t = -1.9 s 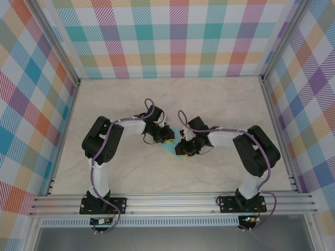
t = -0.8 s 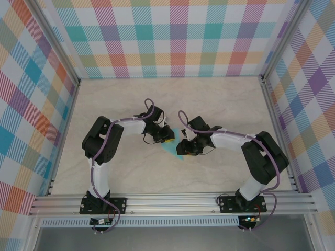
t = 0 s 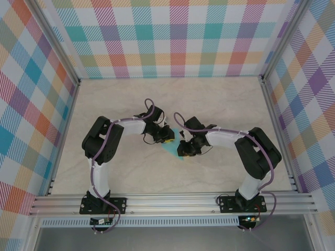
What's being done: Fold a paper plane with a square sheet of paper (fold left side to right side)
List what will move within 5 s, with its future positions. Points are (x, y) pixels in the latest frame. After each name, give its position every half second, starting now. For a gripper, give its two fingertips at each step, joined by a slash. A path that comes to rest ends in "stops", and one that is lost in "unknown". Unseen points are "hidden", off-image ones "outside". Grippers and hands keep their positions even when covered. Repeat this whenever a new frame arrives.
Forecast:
robot's right gripper: (179, 155)/(181, 155) (180, 156)/(181, 156) (181, 155)/(185, 154) (172, 152)/(175, 152) (174, 154)/(177, 154) (175, 155)/(178, 155) (177, 155)/(179, 155) (179, 157)/(180, 157) (182, 160)/(183, 160) (186, 163)/(188, 163) (180, 158)/(181, 158)

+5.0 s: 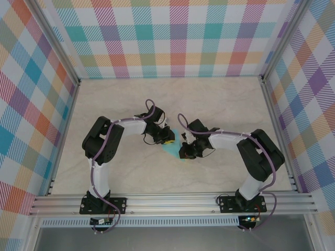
robot's left gripper: (172, 142)/(174, 141) (172, 141)/(174, 140) (167, 134)/(169, 132) (160, 125)/(161, 124) (168, 135)/(170, 134) (178, 145)/(179, 144) (177, 148)/(178, 147) (177, 147)/(178, 146) (164, 125)/(165, 125) (156, 119)/(161, 117) (163, 137)/(168, 134)
robot's right gripper: (180, 158)/(181, 158) (181, 159)/(182, 159) (181, 157)/(181, 157) (181, 157)/(181, 157) (181, 157)/(181, 157) (181, 157)/(181, 157) (181, 157)/(181, 157) (181, 157)/(181, 157) (181, 157)/(181, 157) (181, 157)/(186, 157) (190, 141)/(199, 143)

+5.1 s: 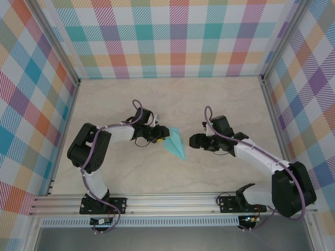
light blue folded paper: (173, 142) (174, 142) (174, 126) (174, 106) (175, 102) (178, 108) (180, 114) hidden (187, 138) stops
robot's left gripper: (165, 138)/(169, 135) (170, 135)/(173, 133) (173, 123)/(173, 122) (171, 91)/(172, 91) (172, 90)/(173, 90) (174, 97)/(174, 97) (157, 105)/(166, 103) (110, 108)/(123, 104) (100, 111)/(114, 105) (109, 113)/(126, 106) (156, 125)/(167, 121)
robot's right gripper: (190, 143)/(200, 145) (190, 145)/(200, 147) (200, 137)/(207, 143) (198, 128)/(200, 130) (181, 122)/(183, 124) (181, 123)/(182, 123) (189, 131)/(190, 131) (196, 139)/(197, 139) (190, 142)/(191, 140) (177, 155)/(190, 141) (195, 142)/(211, 142)

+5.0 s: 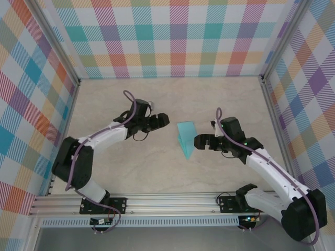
light blue folded paper: (187, 138) (187, 138) (186, 140) (183, 141) (181, 143) (181, 144) stops
robot's left gripper: (157, 126)/(168, 121) (179, 136)/(184, 133) (180, 134)/(180, 134) (175, 137)/(175, 137) (175, 136)/(175, 136) (169, 137)/(174, 136) (169, 145)/(178, 150) (180, 155)/(190, 163) (177, 156)/(184, 163) (176, 158)/(180, 162) (176, 158)/(180, 162)
robot's right gripper: (195, 142)/(211, 142) (199, 137)/(211, 142) (200, 137)/(207, 143) (188, 133)/(194, 137) (184, 134)/(188, 137) (185, 138)/(186, 138) (185, 140)/(186, 140) stops

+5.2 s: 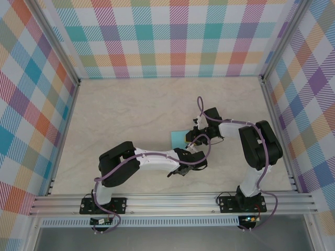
light blue folded paper: (181, 147) (182, 147) (181, 146) (178, 143) (175, 142) stops
robot's left gripper: (177, 159)/(180, 162) (177, 160)/(179, 161) (179, 160)/(180, 161) (176, 156)/(177, 156) (174, 155)/(175, 155) (175, 153)/(175, 153) (174, 153)/(174, 153) (174, 155)/(174, 155) (173, 155)/(176, 154) (166, 147)/(170, 144) (166, 143)/(169, 140)
robot's right gripper: (184, 141)/(186, 142) (184, 139)/(189, 142) (199, 131)/(208, 135) (200, 145)/(209, 150) (188, 145)/(195, 149) (176, 142)/(182, 146) (175, 141)/(181, 144) stops

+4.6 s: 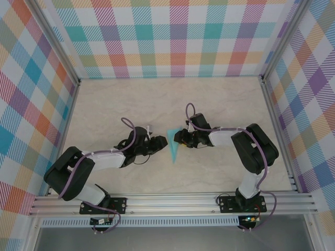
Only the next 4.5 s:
robot's left gripper: (163, 145)/(167, 142) (168, 143)/(171, 140) stops
robot's right gripper: (174, 140)/(179, 143) (174, 140)/(179, 143) (174, 140)/(179, 143) (174, 141)/(179, 143) (174, 141)/(179, 143) (174, 140)/(181, 143) (174, 137)/(178, 139) (170, 134)/(174, 136) (171, 136)/(176, 138) (172, 137)/(176, 139)

